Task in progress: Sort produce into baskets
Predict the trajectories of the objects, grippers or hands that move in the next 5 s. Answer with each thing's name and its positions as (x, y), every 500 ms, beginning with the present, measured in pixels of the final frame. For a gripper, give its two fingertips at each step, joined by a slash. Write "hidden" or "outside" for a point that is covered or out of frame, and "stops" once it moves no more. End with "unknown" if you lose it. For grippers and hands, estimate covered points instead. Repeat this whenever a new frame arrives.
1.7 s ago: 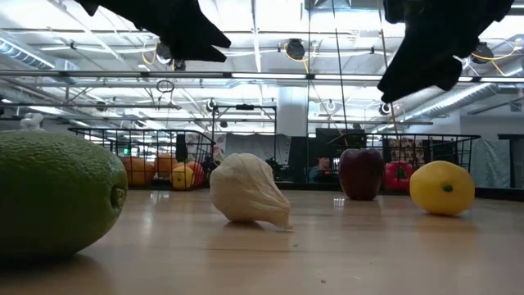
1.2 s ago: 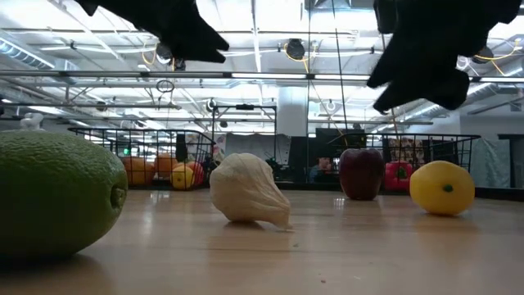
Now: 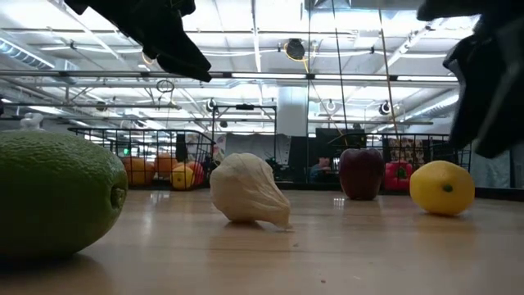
yellow lemon: (442, 188) (442, 188) (441, 188) (411, 186) (392, 185) (384, 185) (406, 187) (395, 186) (384, 185) (385, 186) (362, 181)
robot's left gripper: (211, 79)/(209, 68) (211, 79)/(209, 68) (210, 80)/(207, 70) (209, 81)/(206, 72) (209, 81)/(205, 73) (207, 84)/(203, 76) (207, 84)/(203, 76) (207, 84)/(203, 76) (207, 84)/(203, 76) (206, 84)/(202, 76) (204, 86)/(201, 80)
robot's right gripper: (479, 153)/(453, 146) (444, 153)/(439, 144) (417, 159)/(452, 162) (386, 150)/(434, 163) (361, 180)/(404, 186) (348, 138)/(387, 142) (359, 126)/(421, 140) (377, 161)/(453, 173) (356, 183)/(421, 187) (354, 203)/(401, 200) (341, 200)/(377, 198)

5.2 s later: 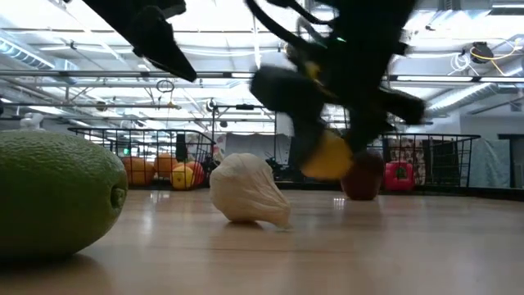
yellow lemon: (326, 155) (241, 74) (222, 101) (204, 128) (186, 155) (167, 170) (159, 176) stops
robot's left gripper: (195, 80)/(195, 77) (159, 55)/(161, 42) (137, 64)/(138, 50) (140, 61)/(141, 47) (142, 59)/(144, 45) (142, 60)/(143, 46) (168, 56)/(169, 39) (201, 78)/(203, 65) (240, 66)/(243, 59) (283, 70)/(292, 65) (327, 88)/(338, 87)
robot's right gripper: (300, 168)/(333, 168) (229, 85)/(247, 79) (199, 88)/(213, 92) (191, 111)/(205, 117) (181, 104)/(200, 117) (246, 17)/(261, 31) (304, 4)/(317, 18) (354, 67)/(367, 61) (364, 73)/(372, 58) (371, 81)/(384, 76) (385, 142)/(398, 134)

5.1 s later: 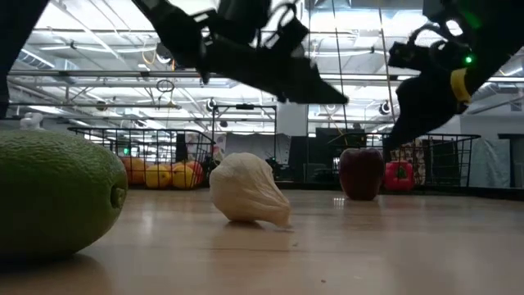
robot's left gripper: (334, 98)/(346, 100) (343, 124)/(356, 128) (349, 127)/(363, 129) (352, 132)/(364, 133) (354, 135)/(364, 136) (348, 142)/(359, 142) (354, 145)/(364, 144) (358, 142)/(364, 142) (357, 145)/(363, 144) stops
robot's right gripper: (387, 148)/(399, 141) (391, 156)/(403, 148) (392, 161)/(405, 152) (397, 165)/(409, 156) (398, 165)/(409, 156) (398, 165)/(409, 156) (397, 165)/(408, 156) (392, 166)/(404, 155) (402, 177)/(406, 171) (388, 174)/(388, 174) (385, 175)/(385, 175)

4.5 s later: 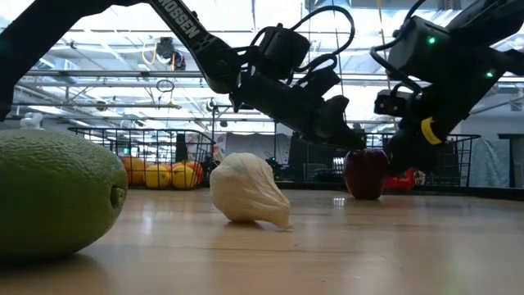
dark red apple: (366, 174) (362, 174) (359, 174) (357, 173) stops
robot's left gripper: (357, 146)/(362, 146) (356, 146)/(362, 146) (355, 148)/(360, 148) (356, 147)/(357, 147) (352, 146)/(352, 146) (336, 118)/(336, 118) (329, 129)/(330, 131) (336, 148)/(337, 150) (337, 150)/(337, 151) (339, 138)/(339, 138) (344, 129)/(344, 128)
robot's right gripper: (388, 174)/(388, 174) (385, 175)/(385, 175) (381, 174)/(381, 174) (381, 175)/(381, 175) (389, 167)/(389, 167) (392, 148)/(392, 148) (389, 164)/(389, 164) (376, 186)/(376, 186) stops

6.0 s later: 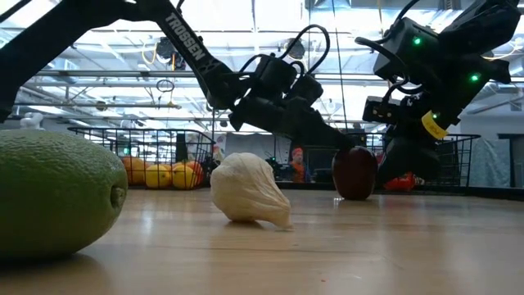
dark red apple: (355, 172) (355, 172) (355, 172) (355, 172) (335, 160) (262, 114) (219, 128) (175, 143) (137, 156) (122, 168) (114, 173)
robot's left gripper: (351, 148)/(351, 148) (350, 149)/(350, 149) (350, 150)/(350, 150) (350, 150)/(350, 150) (339, 133)/(339, 133) (253, 82)/(253, 81) (183, 87)/(184, 87) (159, 128)/(159, 128) (148, 135)/(151, 135) (159, 118)/(163, 117) (166, 91)/(166, 86)
robot's right gripper: (374, 183)/(374, 183) (374, 183)/(374, 183) (374, 183)/(374, 183) (380, 184)/(380, 184) (386, 159)/(386, 159) (387, 153)/(387, 153) (388, 153)/(388, 153) (387, 152)/(387, 152) (382, 149)/(382, 149) (349, 120)/(349, 120) (308, 98)/(308, 98)

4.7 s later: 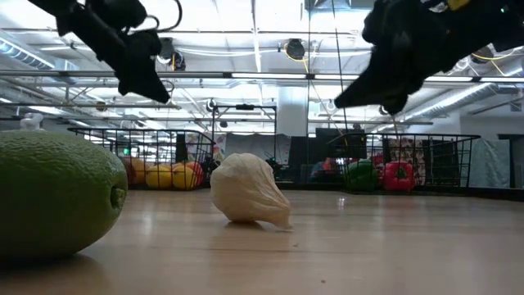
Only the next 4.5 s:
green lime: (47, 195) (47, 195) (48, 195) (63, 193) (131, 191) (182, 185) (208, 173) (239, 101) (242, 37) (227, 37)
white garlic bulb: (247, 189) (247, 189) (247, 189) (243, 189) (221, 187) (191, 185) (150, 185) stops
robot's left gripper: (166, 102)/(168, 99) (165, 84)/(163, 78) (164, 76)/(162, 70) (159, 70)/(155, 63) (153, 63)/(147, 55) (153, 64)/(148, 57) (158, 64)/(154, 58) (161, 78)/(161, 72) (133, 49)/(132, 40) (125, 59)/(125, 51)
robot's right gripper: (335, 105)/(335, 105) (261, 79)/(262, 81) (88, 62)/(123, 86) (5, 125)/(93, 147) (28, 141)/(113, 164) (90, 238)/(142, 225) (124, 212)/(150, 199) (178, 112)/(186, 115) (218, 40)/(220, 32) (198, 23)/(207, 28)

